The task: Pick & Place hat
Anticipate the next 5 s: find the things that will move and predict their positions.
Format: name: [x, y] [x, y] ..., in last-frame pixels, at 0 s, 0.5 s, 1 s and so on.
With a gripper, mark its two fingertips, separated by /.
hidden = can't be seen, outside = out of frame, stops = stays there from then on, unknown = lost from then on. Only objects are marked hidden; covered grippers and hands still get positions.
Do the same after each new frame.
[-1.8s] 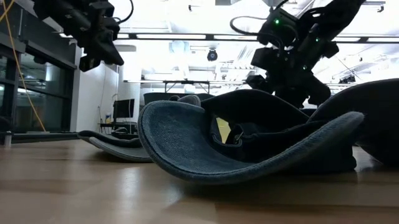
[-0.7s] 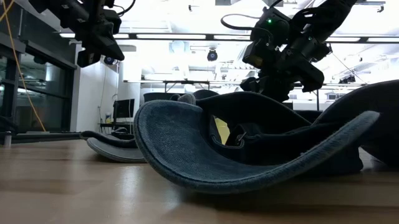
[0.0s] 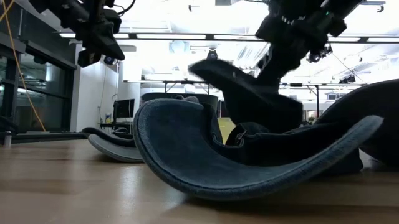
dark green cap: [254, 98] [221, 49] [222, 47] [220, 49] [213, 53] [205, 57] [197, 60] [193, 71] [189, 81] [184, 93] [178, 104]
robot's left gripper: [124, 59]/[124, 59] [151, 40]/[151, 40] [174, 41]/[175, 32] [187, 41]/[191, 25] [184, 43]/[190, 31] [176, 48]/[185, 40] [175, 57]/[176, 57] [173, 65]/[174, 64] [168, 68]/[169, 67] [159, 76]/[160, 75] [158, 87]/[160, 85]
robot's right gripper: [254, 82]/[254, 82] [240, 41]/[240, 41] [240, 39]/[240, 39] [243, 43]/[243, 44] [232, 46]/[233, 47] [218, 43]/[218, 43] [219, 48]/[220, 49] [218, 43]/[224, 50] [230, 39]/[237, 47] [231, 40]/[237, 49] [232, 42]/[238, 51]

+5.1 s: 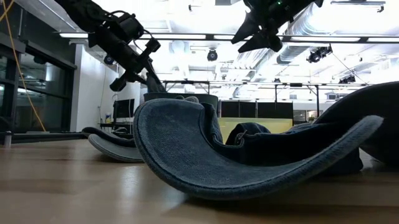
robot's left gripper: [157, 89]/[161, 84] [161, 86]/[168, 76] [160, 87]/[167, 77] [162, 84]/[163, 83] [168, 77]/[168, 76] [170, 90]/[173, 85] [168, 92]/[176, 82] [163, 92]/[171, 83] [150, 92]/[160, 85] [158, 66]/[164, 56] [150, 64]/[157, 52]
robot's right gripper: [232, 43]/[238, 51] [233, 43]/[238, 51] [233, 44]/[239, 52] [234, 46]/[240, 53] [235, 47]/[241, 54] [236, 49]/[242, 56] [237, 50]/[243, 57] [239, 52]/[245, 58] [238, 53]/[245, 59] [232, 63]/[237, 71] [250, 68]/[253, 78]

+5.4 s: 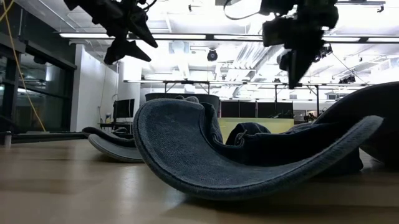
gray cap: [367, 122] [367, 122] [367, 122] [367, 122] [367, 122] [367, 122] [367, 122] [367, 124] [360, 134] stops
robot's right gripper: [296, 81]/[291, 89] [335, 79]/[322, 89] [346, 80]/[326, 91] [357, 81]/[328, 91] [394, 99]/[358, 109] [390, 124]/[354, 132] [376, 124]/[343, 132] [370, 127]/[355, 131] [366, 128]/[364, 129] [371, 127]/[368, 128] [382, 125]/[379, 126]

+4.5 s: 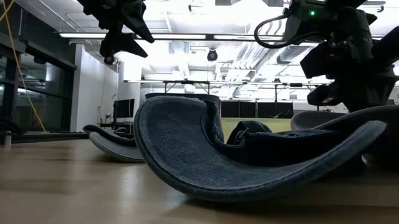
gray cap: [361, 134] [363, 133] [364, 125] [365, 93] [357, 70] [357, 67] [346, 44] [276, 19] [248, 1] [246, 1] [244, 1]
robot's left gripper: [147, 57]/[153, 43] [148, 55]/[154, 41] [150, 54]/[156, 40] [150, 54]/[156, 40] [150, 54]/[156, 40] [150, 54]/[156, 40] [150, 54]/[156, 40] [153, 51]/[159, 37] stops
robot's right gripper: [371, 127]/[368, 128] [382, 125]/[379, 126] [381, 112]/[378, 114] [371, 76]/[368, 78] [351, 55]/[348, 57] [351, 54]/[348, 55] [331, 31]/[329, 32] [292, 1]/[291, 2] outside outside outside

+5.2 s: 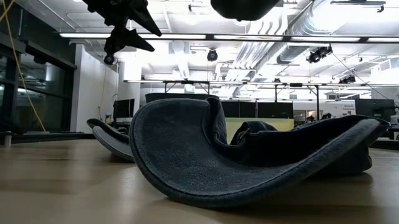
gray cap: [244, 2] [235, 22] [235, 45] [239, 70] [245, 85] [248, 96] [249, 106] [251, 116] [252, 121] [254, 125] [254, 127]
robot's left gripper: [154, 51]/[160, 37] [153, 51]/[160, 37] [153, 51]/[160, 37] [153, 52]/[159, 37] [152, 51]/[159, 37] [152, 51]/[159, 36] [152, 51]/[159, 36] [151, 57]/[159, 43] [159, 60]/[168, 46] stops
robot's right gripper: outside [256, 13]/[257, 15] [253, 53]/[254, 54] [258, 65]/[259, 66] [263, 77]/[264, 78] [261, 89]/[262, 90] [258, 99]/[259, 100] [263, 108]/[265, 109] [261, 109]/[263, 110] [260, 108]/[269, 114] [263, 95]/[274, 103]

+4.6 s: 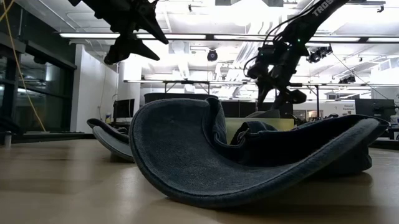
blue denim cap: [251, 153] [251, 153] [251, 153] [251, 153] [251, 153] [251, 153] [251, 153] [251, 153] [248, 153] [240, 151] [239, 149]
robot's left gripper: [159, 60]/[167, 44] [159, 59]/[167, 44] [159, 59]/[167, 44] [159, 61]/[168, 46] [158, 60]/[167, 45] [158, 66]/[167, 50] [155, 69]/[164, 52] stops
robot's right gripper: [258, 106]/[269, 113] [265, 89]/[275, 97] [269, 50]/[274, 60] [270, 29]/[271, 41] [291, 39]/[285, 55] [352, 70]/[329, 86] [358, 87]/[326, 92] [396, 122]/[345, 117] [393, 155]/[335, 143] [360, 144]/[311, 135] [345, 146]/[339, 146]

